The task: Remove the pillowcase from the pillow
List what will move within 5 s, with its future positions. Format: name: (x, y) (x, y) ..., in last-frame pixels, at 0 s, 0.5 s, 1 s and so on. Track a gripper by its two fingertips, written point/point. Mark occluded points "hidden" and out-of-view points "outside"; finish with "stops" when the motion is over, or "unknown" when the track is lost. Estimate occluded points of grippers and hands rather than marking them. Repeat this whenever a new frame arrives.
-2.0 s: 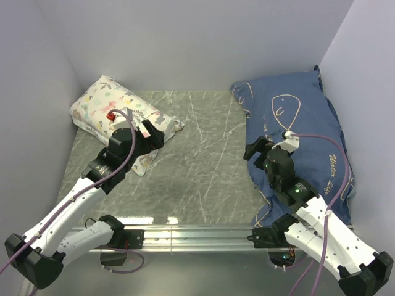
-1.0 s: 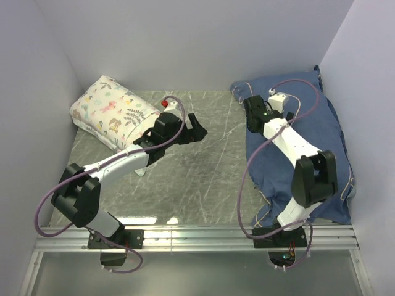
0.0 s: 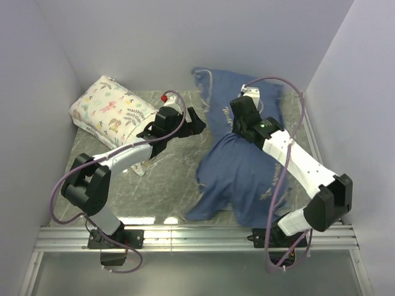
blue pillowcase: (241, 146) (232, 150) (222, 142) (217, 136) (220, 137) (225, 136) (223, 134) (224, 129) (243, 130) (230, 139) (230, 139)
robot's left gripper: (188, 128)/(205, 125) (197, 123)/(208, 120) (194, 116)/(194, 116) (211, 101)/(211, 101) (211, 100)/(211, 100) (212, 93)/(212, 93) (210, 97)/(210, 97) (221, 88)/(221, 88) (225, 84)/(227, 85) (198, 94)/(217, 97) (196, 123)/(213, 129)
robot's right gripper: (241, 125)/(241, 125) (230, 128)/(230, 128) (229, 126)/(229, 126) (227, 109)/(233, 110) (225, 110)/(237, 114) (261, 85)/(278, 95) (256, 148)/(271, 156) (248, 152)/(248, 152) (226, 146)/(226, 146) (215, 134)/(216, 134) (215, 130)/(227, 133)

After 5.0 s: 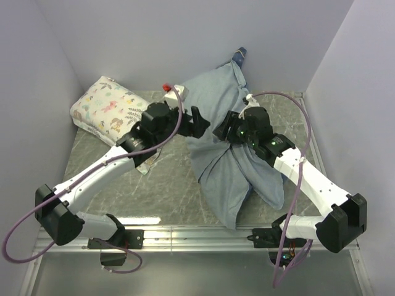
robot's left gripper: (193, 118)/(210, 124) (211, 136)/(226, 147) (216, 138)/(218, 138) (213, 127)/(215, 127) (209, 120)/(214, 120) (204, 115)/(204, 115) (206, 118)/(206, 118) (209, 116)/(209, 116) (213, 111)/(213, 111) (214, 110)/(215, 110) (192, 115)/(209, 114)
robot's right gripper: (214, 131)/(225, 133) (217, 126)/(230, 129) (221, 124)/(235, 128) (226, 146)/(241, 148) (242, 157)/(242, 157) (243, 181)/(245, 181) (229, 143)/(243, 146) (231, 155)/(233, 155) (228, 185)/(228, 185) (218, 198)/(218, 198) (213, 196)/(217, 196)

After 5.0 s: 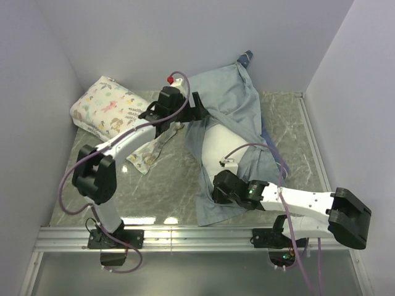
blue pillowcase: (232, 138) (231, 137) (230, 136) (230, 136) (230, 136) (229, 136) (222, 139) (213, 141) (211, 139) stops
white pillow: (229, 141) (229, 141) (229, 141) (228, 141) (227, 141) (226, 140) (218, 137) (209, 130) (205, 128) stops
robot's left gripper: (191, 116)/(208, 114) (186, 153)/(203, 151) (196, 177)/(208, 176) (198, 188)/(199, 188) (195, 190)/(196, 190) (194, 190)/(194, 190) (195, 182)/(196, 182) (188, 168)/(190, 168) (184, 165)/(198, 165) (174, 153)/(189, 153) (181, 142)/(197, 139)
robot's right gripper: (213, 196)/(217, 195) (210, 195)/(216, 194) (210, 195)/(216, 194) (209, 194)/(217, 194) (200, 173)/(216, 170) (217, 181)/(218, 181) (210, 155)/(210, 155) (202, 133)/(202, 133) (192, 124)/(192, 124) (189, 123)/(189, 123) (188, 123)/(188, 123)

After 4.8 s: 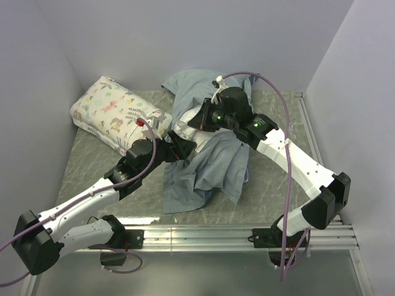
blue pillowcase: (210, 138) (212, 137) (213, 136) (213, 134) (211, 131) (212, 128) (212, 121) (213, 118) (212, 122) (210, 125) (229, 131)
white pillow: (204, 128) (206, 126) (207, 124) (211, 123) (213, 123) (211, 123) (206, 134) (203, 150) (207, 162) (209, 166) (209, 166)
robot's left gripper: (179, 145)/(195, 143) (191, 138)/(200, 135) (196, 135)/(198, 135) (202, 131)/(203, 131) (199, 121)/(201, 120) (191, 103)/(193, 103) (185, 117)/(186, 116) (183, 162)/(184, 162) (192, 184)/(193, 184) (190, 187)/(191, 187) (183, 178)/(184, 178)
robot's right gripper: (189, 123)/(189, 123) (187, 125)/(187, 125) (200, 122)/(213, 122) (220, 151)/(233, 152) (240, 162)/(240, 162) (243, 170)/(243, 170) (245, 153)/(245, 153) (238, 137)/(251, 141) (201, 114)/(218, 111) (196, 109)/(200, 108) (238, 97)/(238, 97)

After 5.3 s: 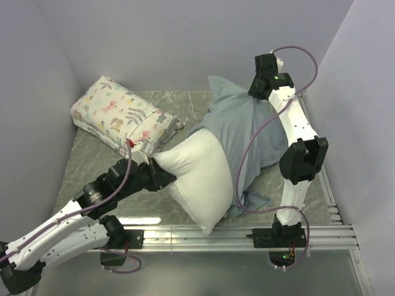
blue pillowcase: (246, 138) (246, 142) (240, 142) (233, 139) (239, 139) (236, 139) (234, 139) (235, 139) (235, 139) (235, 142) (238, 149)
white pillow: (209, 166) (197, 160) (188, 144) (189, 132) (189, 131) (190, 126) (187, 125) (185, 129) (185, 132) (187, 136) (193, 143)
robot's left gripper: (174, 177)/(175, 177) (160, 159)/(162, 158) (155, 132)/(157, 131) (161, 118)/(163, 117) (162, 116)/(164, 116) (157, 105)/(158, 104) (140, 106)/(154, 99) (161, 94)/(183, 92) (182, 112)/(188, 112) (190, 120)/(190, 120) (195, 125)/(195, 125)
robot's right gripper: (255, 95)/(255, 95) (262, 102)/(262, 102) (270, 107)/(274, 110) (227, 131)/(242, 133) (208, 149)/(221, 148) (248, 147)/(248, 147) (237, 149)/(237, 149) (231, 155)/(231, 155) (229, 156)/(229, 156) (224, 113)/(242, 115) (220, 113)/(234, 112)

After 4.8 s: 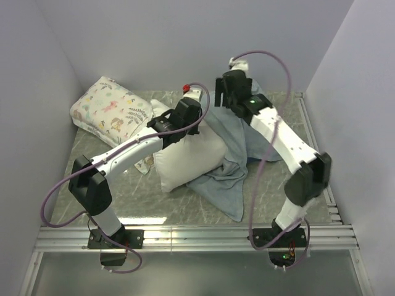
blue pillowcase: (236, 148) (241, 150) (238, 151) (229, 148) (225, 147) (233, 142) (256, 128) (296, 152) (298, 154) (295, 155) (283, 159)
white pillow: (192, 144) (194, 142) (182, 133) (173, 132) (173, 131) (180, 132) (190, 135) (222, 163) (224, 164) (219, 162) (209, 156)
robot's left gripper: (195, 125)/(195, 125) (196, 126)/(197, 126) (177, 116)/(178, 116) (168, 110)/(168, 110) (168, 107)/(169, 107) (162, 90)/(162, 90) (160, 104)/(160, 104) (170, 101)/(189, 104) (216, 155)/(232, 176) (221, 162)/(235, 181) (222, 154)/(222, 154)
robot's right gripper: (220, 98)/(239, 99) (244, 100)/(244, 100) (261, 101)/(261, 101) (238, 111)/(254, 114) (213, 157)/(228, 157) (255, 138)/(255, 138) (273, 123)/(273, 123) (278, 128)/(278, 128) (274, 125)/(274, 125) (275, 125)/(275, 125) (275, 116)/(275, 116)

